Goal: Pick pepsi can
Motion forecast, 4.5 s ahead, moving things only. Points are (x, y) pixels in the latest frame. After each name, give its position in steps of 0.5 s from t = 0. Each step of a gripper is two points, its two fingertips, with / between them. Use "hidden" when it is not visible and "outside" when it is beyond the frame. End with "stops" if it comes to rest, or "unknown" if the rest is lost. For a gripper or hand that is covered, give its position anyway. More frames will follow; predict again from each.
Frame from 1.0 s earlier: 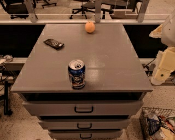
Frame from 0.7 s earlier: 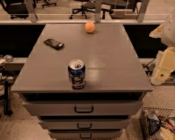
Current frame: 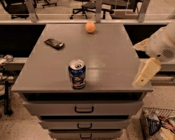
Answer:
blue Pepsi can: (77, 74) (77, 74) (77, 74) (77, 74) (77, 74) (78, 72) (83, 67) (91, 57) (91, 53) (92, 40)
cream two-finger gripper: (135, 85)/(134, 47) (113, 89)/(114, 54) (93, 91)/(94, 57) (80, 94)/(83, 58) (69, 91)/(74, 62) (68, 83)/(73, 66) (73, 74)/(78, 61) (81, 64)/(85, 52) (80, 60)/(84, 49) (81, 47)/(86, 35)

